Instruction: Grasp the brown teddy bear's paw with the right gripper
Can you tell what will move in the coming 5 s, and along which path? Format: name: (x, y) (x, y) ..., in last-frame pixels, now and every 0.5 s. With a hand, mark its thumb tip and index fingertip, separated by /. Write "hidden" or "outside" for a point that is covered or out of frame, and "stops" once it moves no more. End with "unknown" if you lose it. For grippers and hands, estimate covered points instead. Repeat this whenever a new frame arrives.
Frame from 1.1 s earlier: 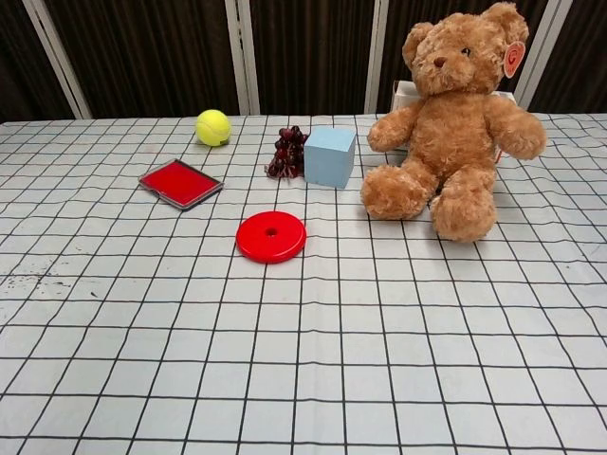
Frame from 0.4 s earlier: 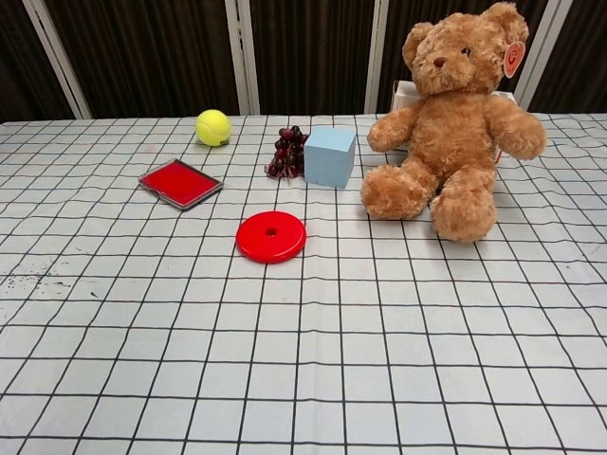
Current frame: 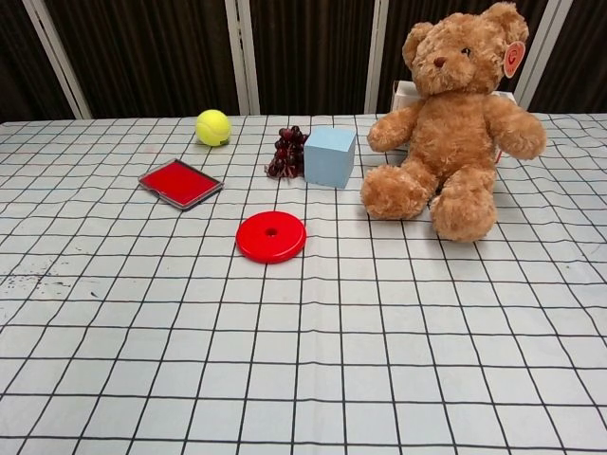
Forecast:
right robot hand: outside outside (575, 165)/(598, 121) (525, 144)/(542, 107) (510, 136)/(526, 106) (501, 144)/(523, 112) (503, 144)/(525, 116) (503, 148)/(525, 120) (508, 153)/(528, 125) (512, 154)/(531, 126) (513, 151)/(532, 124)

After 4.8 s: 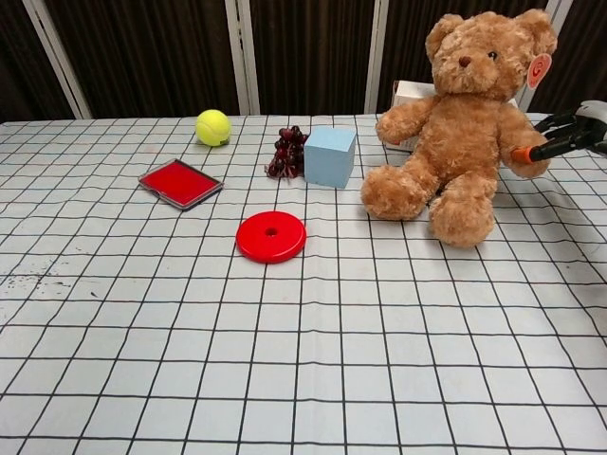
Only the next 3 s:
right robot hand: (512, 155)/(532, 127) (513, 146)/(532, 119) (510, 143)/(529, 117) (514, 146)/(533, 109) (561, 145)/(583, 100) outside outside

